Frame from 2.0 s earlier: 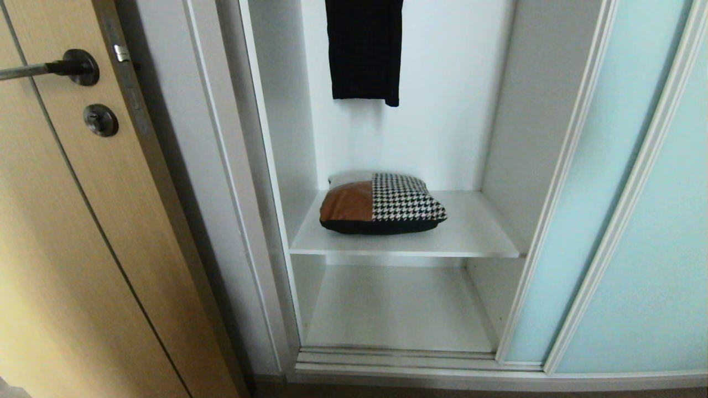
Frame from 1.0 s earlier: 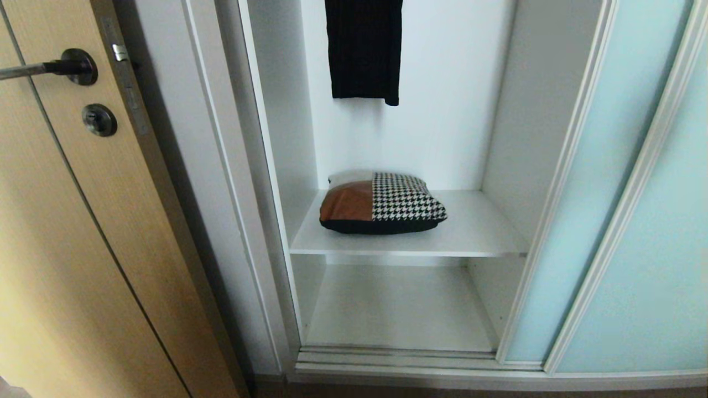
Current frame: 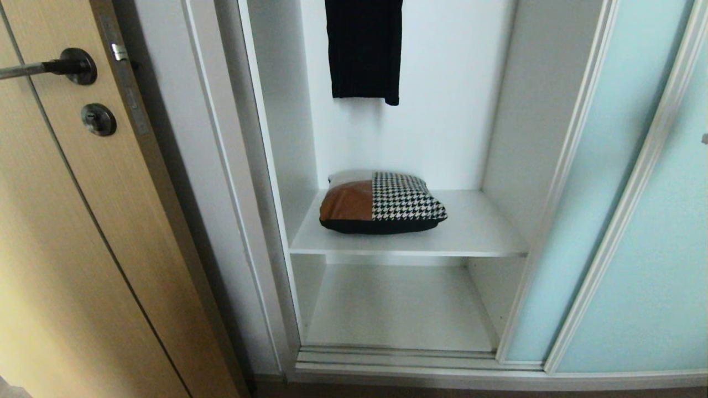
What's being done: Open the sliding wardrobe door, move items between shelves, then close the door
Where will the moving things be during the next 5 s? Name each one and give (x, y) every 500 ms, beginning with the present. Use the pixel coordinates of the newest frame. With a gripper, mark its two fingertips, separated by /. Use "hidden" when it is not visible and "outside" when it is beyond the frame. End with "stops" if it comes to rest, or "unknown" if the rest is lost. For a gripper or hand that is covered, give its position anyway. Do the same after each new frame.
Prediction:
robot's right gripper: (699, 145)/(700, 145) (695, 142)/(696, 142) (680, 147)/(681, 147) (677, 147)/(678, 147) (674, 146)/(674, 146) (663, 150)/(664, 150) (656, 146)/(656, 146) (658, 144)/(658, 144) (683, 137)/(684, 138) (671, 149)/(672, 149) (660, 154)/(660, 155)

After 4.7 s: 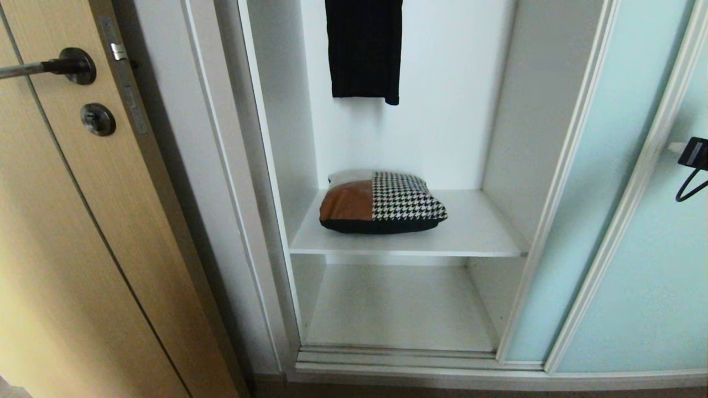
light blue sliding wardrobe door: (650, 245) (650, 245) (646, 238) (642, 230) (624, 216) (605, 200) (587, 193) (571, 188) (562, 187) stops
robot's right gripper: (666, 152)/(666, 152) (655, 159)/(656, 159) (644, 165)/(644, 165) (625, 163)/(626, 163) (579, 165)/(579, 165) (542, 169)/(543, 169) (560, 171)/(561, 171) (601, 162)/(602, 162) (621, 167)/(622, 167) (597, 182)/(598, 182) (525, 175)/(526, 175)

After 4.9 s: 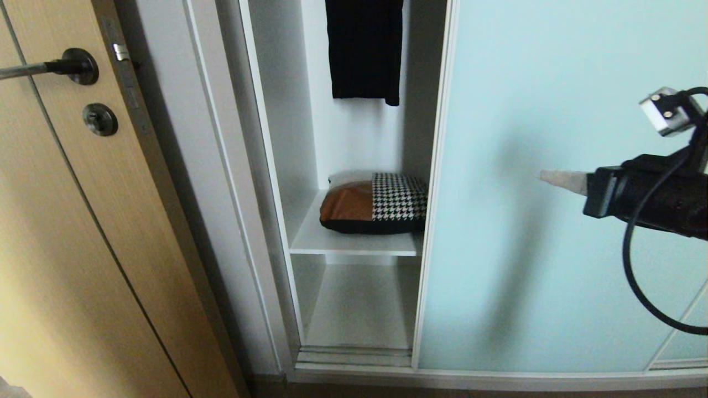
light blue sliding wardrobe door: (558, 186) (558, 186) (558, 186) (558, 186) (558, 186) (557, 186) (551, 185) (543, 183) (535, 182) (528, 181) (524, 180)
robot's right gripper: (547, 177)/(548, 177) (474, 172)/(475, 172) (447, 168)/(448, 168) (451, 166)/(452, 166) (451, 165)/(452, 165) (447, 166)/(448, 166) (431, 167)/(432, 168) (402, 174)/(402, 174) (414, 166)/(415, 166) (474, 151)/(475, 151) (621, 223)/(622, 223)

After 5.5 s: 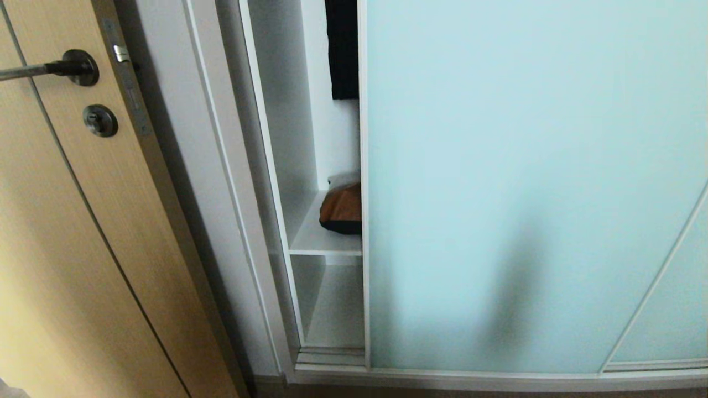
robot's left gripper: outside outside outside outside outside outside outside (228, 112)/(228, 112) (338, 142)/(339, 142) (358, 157)/(359, 157) (369, 157)/(370, 157)

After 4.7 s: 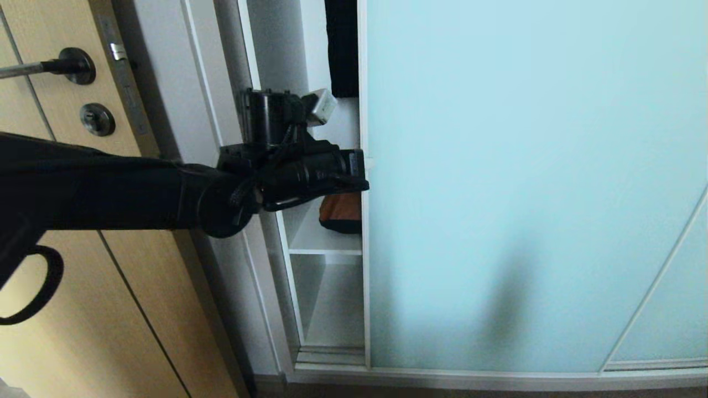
light blue sliding wardrobe door: (524, 180) (524, 180) (524, 180) (524, 180) (524, 180) (524, 180) (524, 180) (524, 180) (519, 179) (515, 179) (504, 177)
robot's left gripper: (365, 163)/(365, 163) (370, 158)/(370, 158) (372, 165)/(372, 165) (380, 171)/(381, 171) (381, 177)/(381, 177) (382, 181)/(382, 180) (380, 184)/(380, 184) (372, 186)/(373, 186) (365, 187)/(365, 187) (361, 186)/(361, 186) (335, 183)/(336, 183)

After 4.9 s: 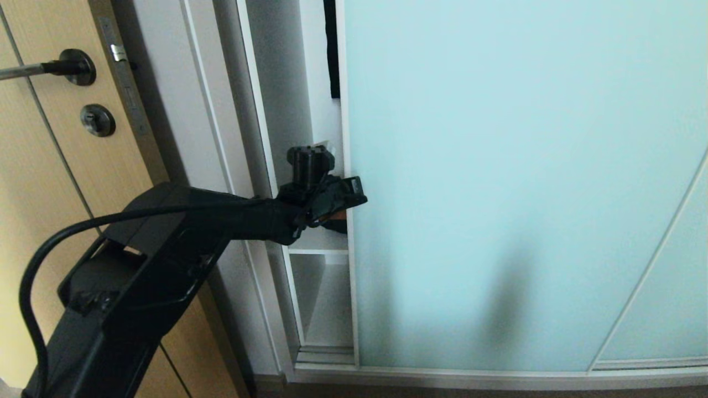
light blue sliding wardrobe door: (512, 178) (483, 175) (454, 172) (445, 172) stops
robot's left gripper: (341, 183)/(342, 183) (324, 184)/(324, 184) (321, 168)/(321, 167) (322, 169)/(322, 169) (312, 175)/(313, 175) (308, 177)/(309, 177) (294, 169)/(295, 169) (213, 156)/(214, 156) (47, 245)/(49, 245) outside outside

